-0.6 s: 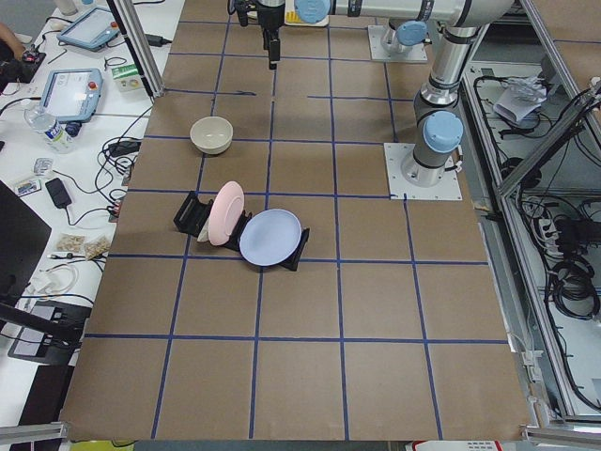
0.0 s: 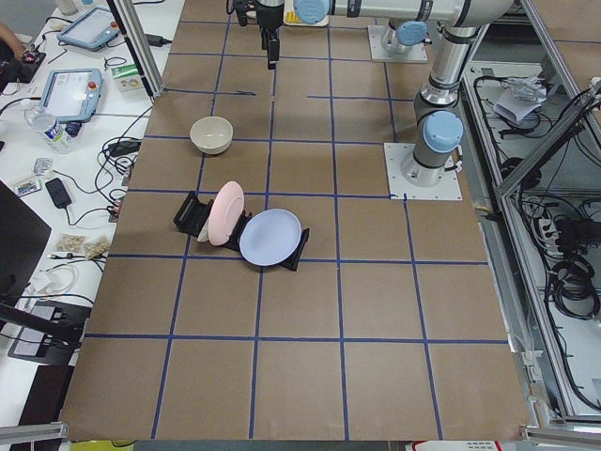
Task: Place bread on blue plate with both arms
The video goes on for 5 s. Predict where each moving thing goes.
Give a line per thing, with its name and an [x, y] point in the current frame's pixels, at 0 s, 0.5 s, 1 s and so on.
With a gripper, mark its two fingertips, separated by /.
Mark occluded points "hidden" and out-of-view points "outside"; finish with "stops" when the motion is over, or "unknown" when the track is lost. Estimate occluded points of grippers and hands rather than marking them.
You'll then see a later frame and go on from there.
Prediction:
blue plate: [270, 237] [270, 237] [270, 237] [270, 237] [270, 237] [270, 237] [270, 237] [269, 237] [267, 237] [264, 238] [272, 213]
left gripper: [271, 69]/[271, 58] [274, 83]/[273, 72] [276, 97]/[275, 86] [279, 111]/[276, 99] [279, 161]/[279, 151] [280, 213]/[283, 204] [284, 252]/[287, 242] [289, 267]/[290, 256] [288, 265]/[289, 257] [287, 262]/[287, 257] [290, 237]/[291, 233]

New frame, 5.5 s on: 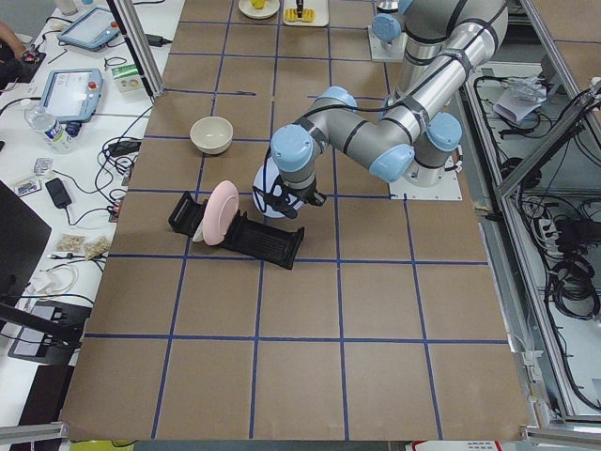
blue plate: [281, 186] [269, 148] [257, 111] [250, 85] [259, 94] stops
yellow ridged bread: [300, 15] hidden hidden hidden [286, 4] [281, 13] [271, 44] [262, 75] [260, 84] [261, 89] [261, 92]
left gripper: [295, 210]/[296, 206] [285, 169]/[286, 164] [274, 127]/[275, 123] [269, 98]/[270, 94] [277, 103]/[278, 99] [276, 100]/[276, 91] [273, 87]/[273, 77] [271, 74]/[270, 63] stops
right gripper: [300, 18]/[300, 12] outside outside outside [285, 7]/[285, 2] [281, 17]/[281, 11] [271, 47]/[271, 42] [261, 78]/[261, 72] [255, 71]/[255, 64] [250, 57]/[251, 50] [247, 48]/[248, 40]

